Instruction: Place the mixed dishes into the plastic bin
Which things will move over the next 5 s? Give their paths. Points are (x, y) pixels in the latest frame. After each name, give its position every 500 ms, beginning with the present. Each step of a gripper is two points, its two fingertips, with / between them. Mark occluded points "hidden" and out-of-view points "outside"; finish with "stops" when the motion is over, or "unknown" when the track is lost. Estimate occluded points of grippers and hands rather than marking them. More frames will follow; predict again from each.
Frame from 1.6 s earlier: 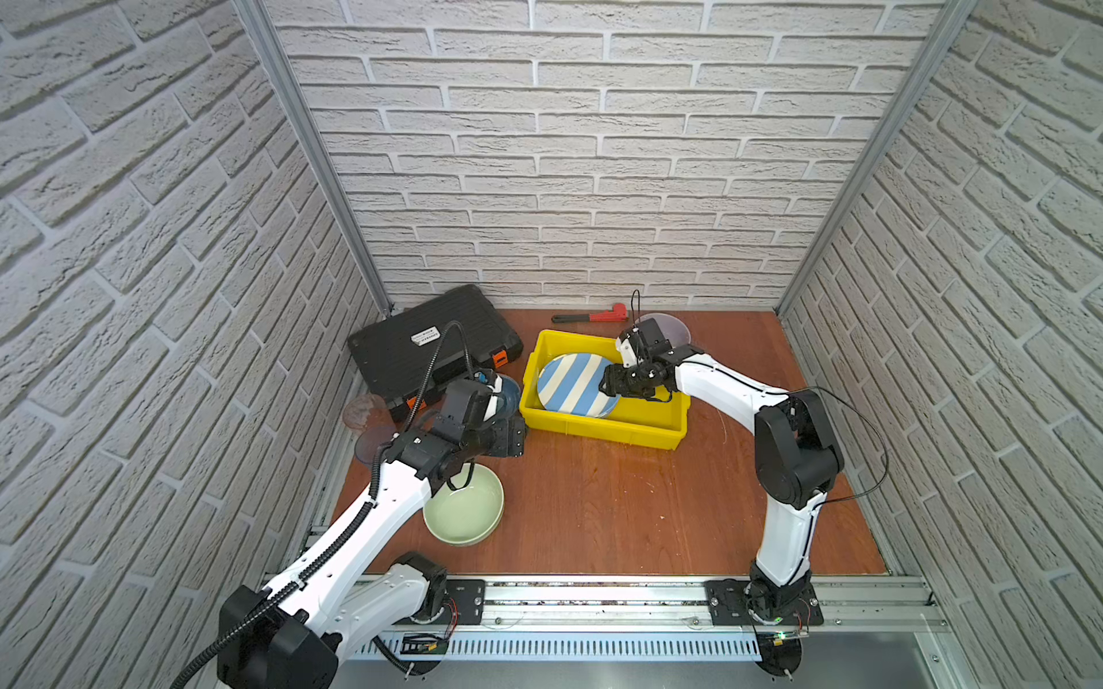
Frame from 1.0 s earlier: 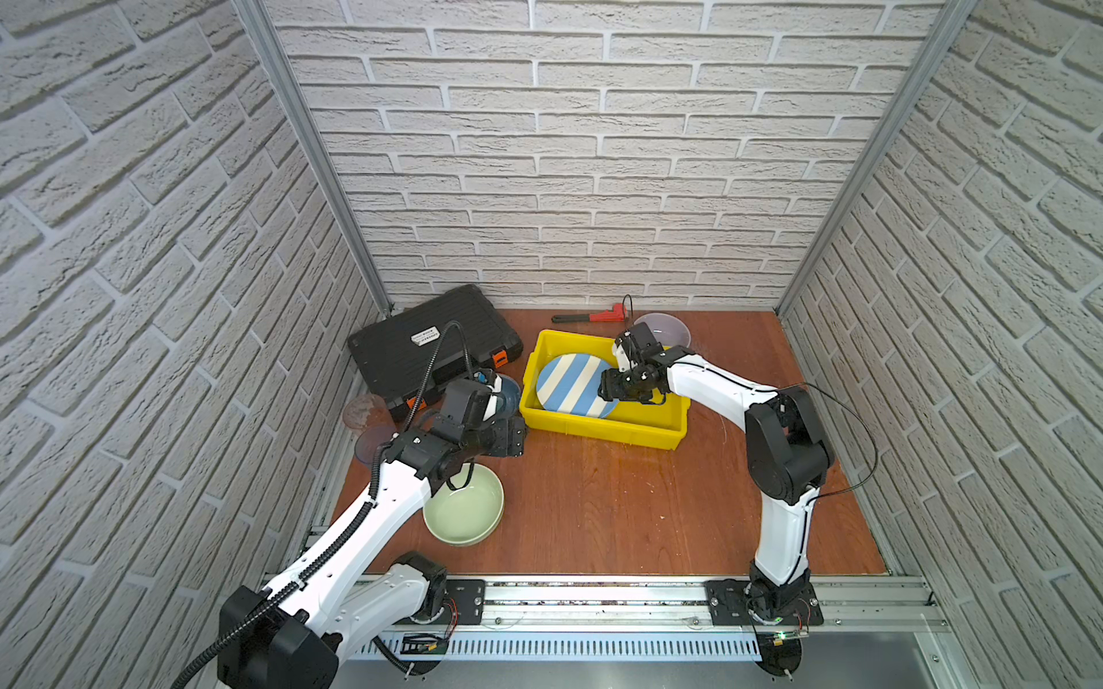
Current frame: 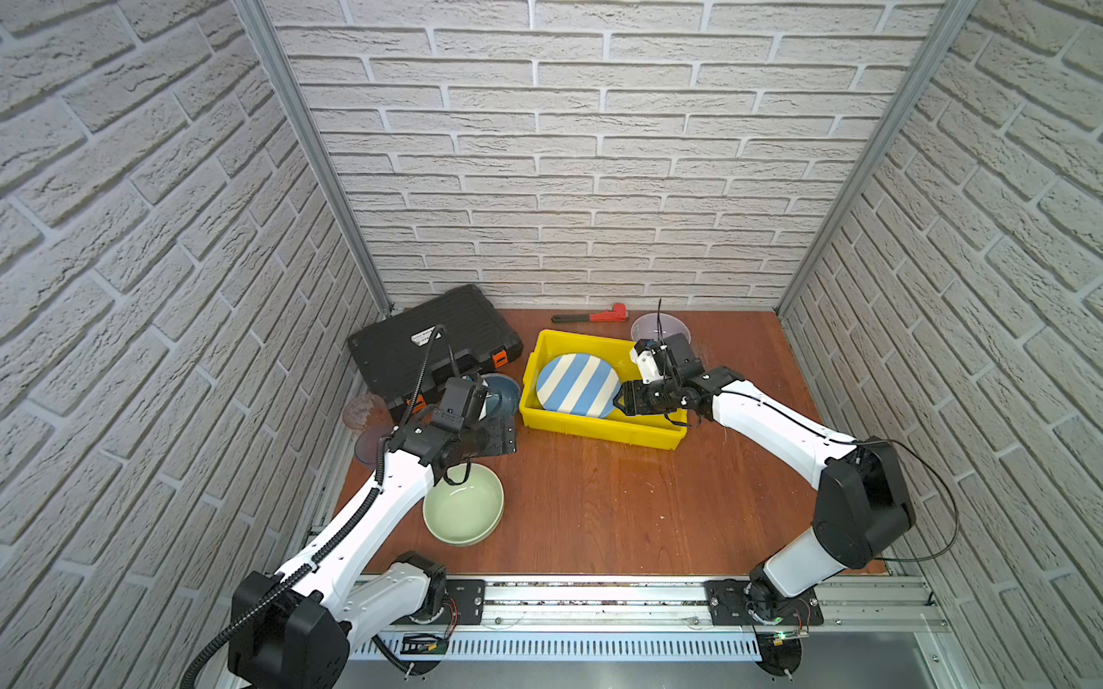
pale green bowl: (464, 505) (464, 505) (464, 506) (464, 506) (493, 492) (534, 483) (570, 482) stops
robot's left gripper: (475, 440)/(514, 432) (475, 481)/(507, 473) (490, 500)/(514, 497) (503, 502)/(511, 502) (515, 498)/(518, 498) (575, 494)/(578, 495) (603, 504)/(615, 509) (571, 465)/(599, 470) (495, 450)/(524, 442) (486, 452)/(515, 442) (486, 445)/(514, 436)
robot's right gripper: (613, 400)/(634, 399) (616, 408)/(636, 406) (622, 418)/(642, 416) (628, 424)/(648, 423) (636, 432)/(656, 431) (651, 436)/(672, 436) (667, 448)/(690, 448) (654, 456)/(676, 454) (606, 462)/(626, 456) (592, 468)/(607, 464) (596, 467)/(599, 466)

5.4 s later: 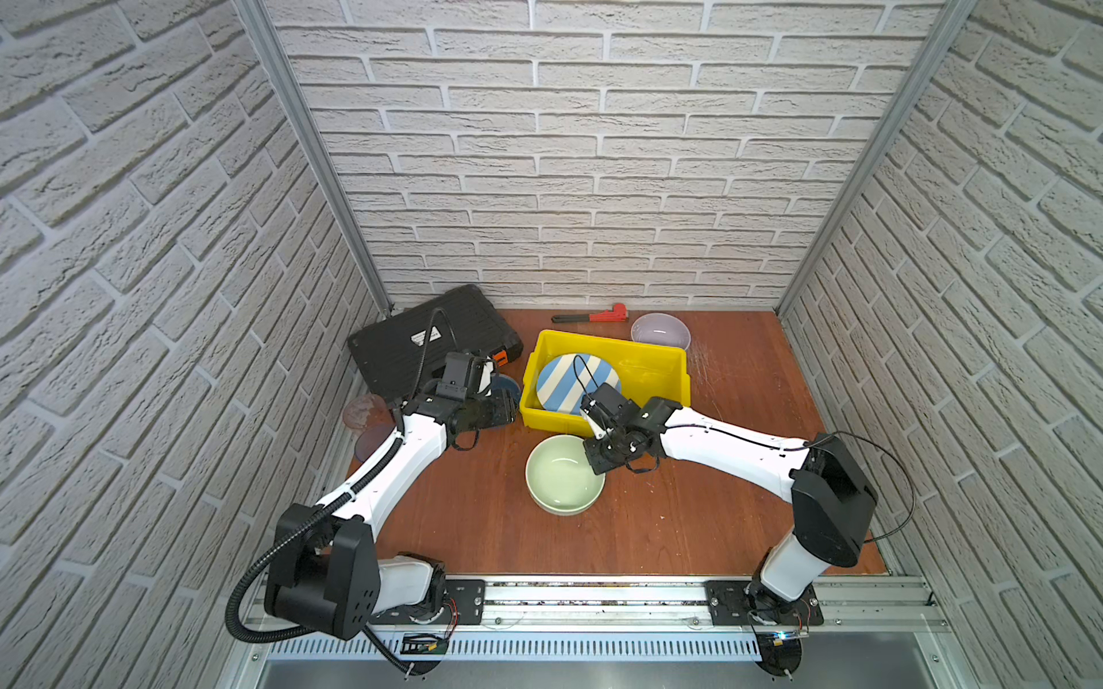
pale green bowl: (564, 475) (589, 395) (585, 371) (580, 369) (578, 369) (574, 369) (572, 369) (572, 369) (572, 370) (573, 382) (577, 407)
yellow plastic bin: (607, 389) (607, 389) (607, 389) (607, 389) (607, 389) (607, 389) (607, 389) (607, 389) (607, 389) (609, 400) (615, 424)
blue and white striped plate: (579, 386) (579, 386) (579, 386) (579, 386) (579, 386) (579, 386) (579, 386) (579, 386) (579, 387) (580, 399) (585, 425)
robot's left gripper: (495, 413)/(517, 405) (507, 397)/(522, 393) (519, 394)/(530, 391) (526, 396)/(537, 394) (526, 397)/(537, 395) (526, 397)/(537, 396) (526, 398)/(535, 397) (526, 400)/(533, 399) (527, 402)/(532, 402) (528, 413)/(532, 412) (527, 450)/(532, 450)
robot's right gripper: (593, 457)/(596, 456) (618, 385)/(620, 384) (613, 360)/(615, 360) (606, 362)/(608, 362) (604, 366)/(606, 366) (596, 358)/(603, 358) (610, 342)/(628, 343) (664, 384)/(690, 385) (668, 414)/(689, 415) (678, 425)/(683, 425) (688, 454)/(693, 454)

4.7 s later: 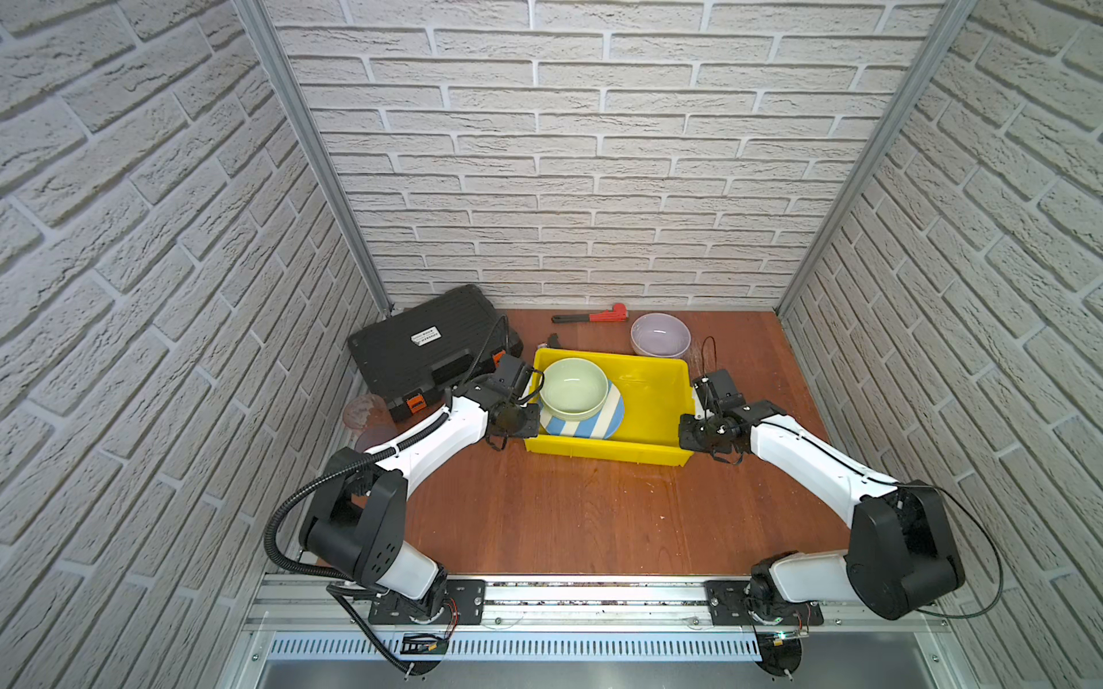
pale green bowl: (574, 389) (579, 419) (581, 439) (582, 447) stops
yellow plastic bin: (610, 407) (619, 436) (624, 455) (626, 461) stops
blue and white striped plate: (581, 407) (587, 437) (590, 460) (591, 468) stops
robot's left gripper: (528, 426)/(532, 426) (530, 466)/(535, 466) (533, 492)/(538, 492) (535, 500)/(545, 500) (528, 501)/(551, 503) (504, 449)/(535, 445) (491, 424)/(527, 419) stops
robot's right gripper: (682, 436)/(687, 437) (696, 468)/(701, 468) (705, 490)/(710, 491) (706, 489)/(715, 491) (704, 453)/(734, 457) (695, 371)/(727, 374) (679, 331)/(702, 337) (674, 332)/(693, 337) (679, 339)/(687, 342) (683, 343)/(686, 344) (690, 330)/(694, 331)

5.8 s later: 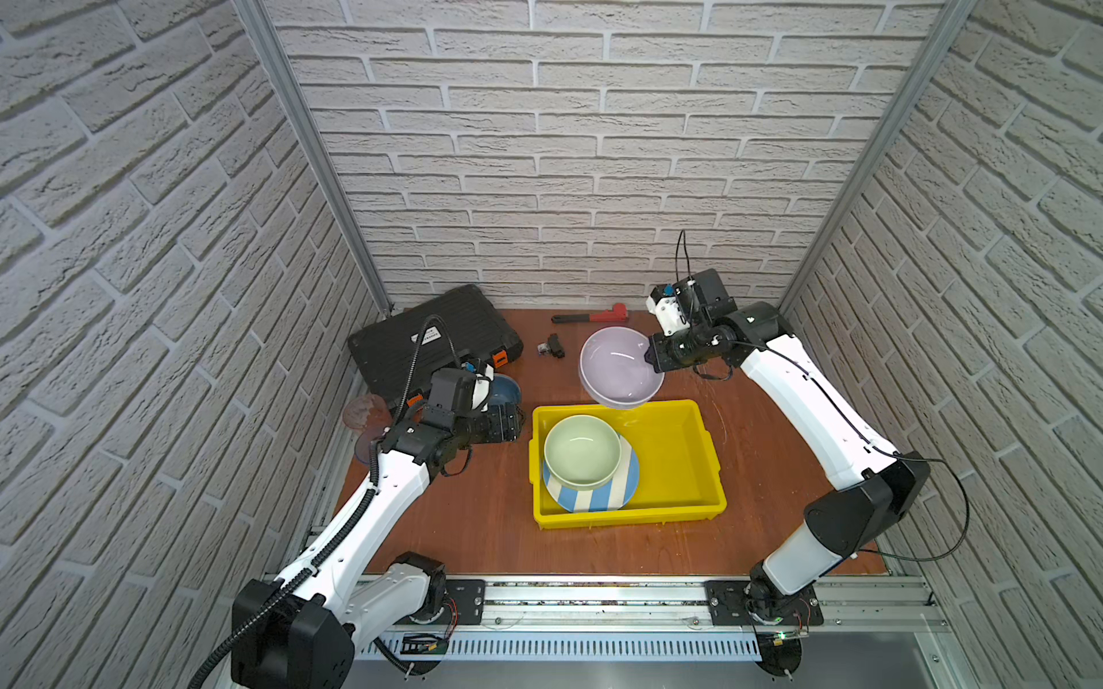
lavender bowl: (620, 367) (597, 399) (582, 420) (581, 432) (582, 441) stops
robot's left gripper: (490, 420)/(524, 415) (485, 418)/(518, 412) (482, 419)/(515, 411) (479, 418)/(513, 410) (479, 418)/(512, 409) (478, 418)/(512, 409) (479, 419)/(512, 410) (475, 420)/(508, 409) (471, 418)/(504, 406) (468, 420)/(501, 407) (456, 407)/(483, 394)
robot's right gripper: (647, 354)/(651, 354) (622, 385)/(625, 384) (606, 401)/(609, 399) (603, 413)/(606, 412) (605, 422)/(609, 421) (604, 425)/(609, 422) (602, 425)/(611, 421) (609, 428)/(620, 424) (616, 434)/(621, 432) (615, 429)/(629, 425) (636, 437)/(663, 429)

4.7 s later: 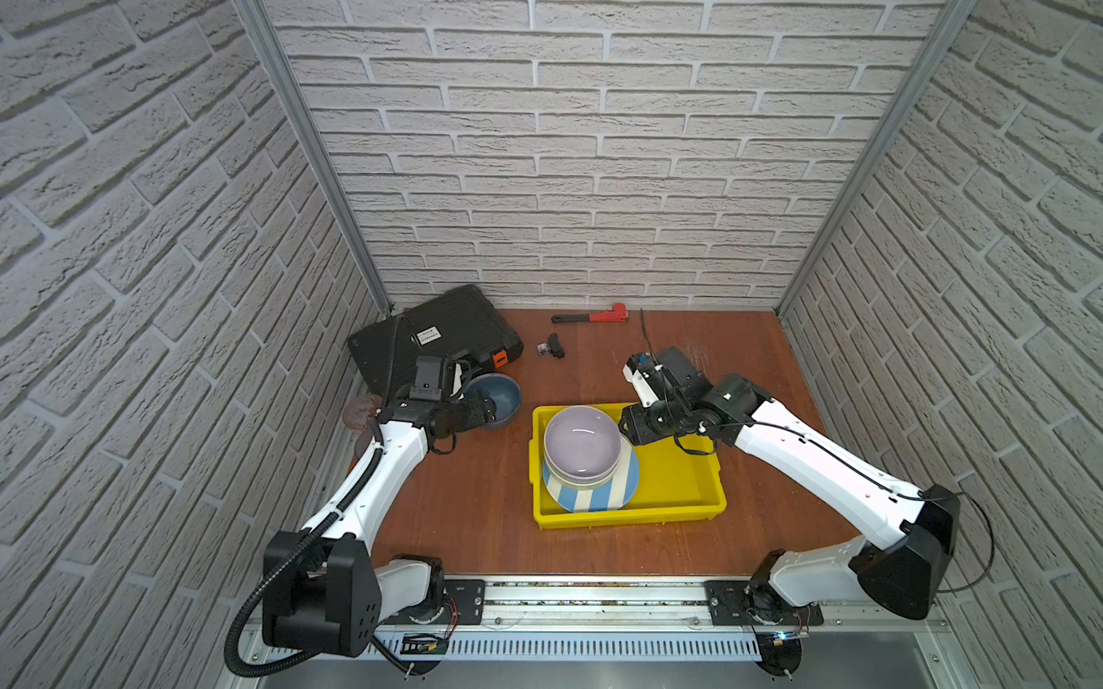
dark blue bowl: (491, 400) (491, 400) (491, 400) (493, 400) (494, 401) (492, 393) (505, 386) (540, 403) (557, 416) (569, 425) (572, 428)
robot's left gripper: (462, 420)/(494, 405) (457, 407)/(482, 395) (457, 407)/(475, 400) (465, 407)/(469, 406) (467, 405)/(469, 404) (460, 397)/(462, 396) (470, 389)/(472, 388) (510, 401)/(513, 400) (530, 408)/(532, 408) (541, 416)/(543, 416) (541, 417)/(543, 417)
robot's right gripper: (619, 426)/(640, 419) (641, 441)/(669, 433) (652, 442)/(680, 434) (653, 446)/(681, 437) (653, 448)/(683, 438) stops

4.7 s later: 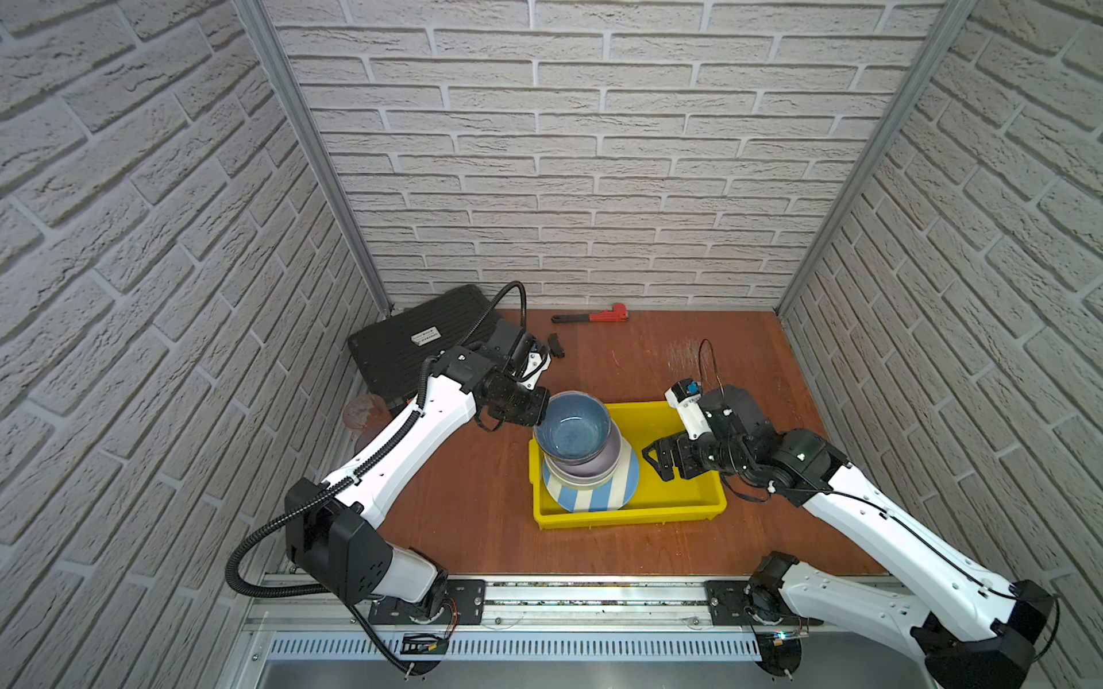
robot's left gripper: (542, 416)/(544, 416) (542, 418)/(544, 418) (548, 421)/(550, 421) (553, 425)/(555, 425) (554, 425)/(556, 425) (555, 427)/(558, 427) (556, 427)/(559, 427) (555, 424)/(564, 425) (549, 419)/(565, 421) (495, 396)/(519, 396) (411, 415)/(442, 402)

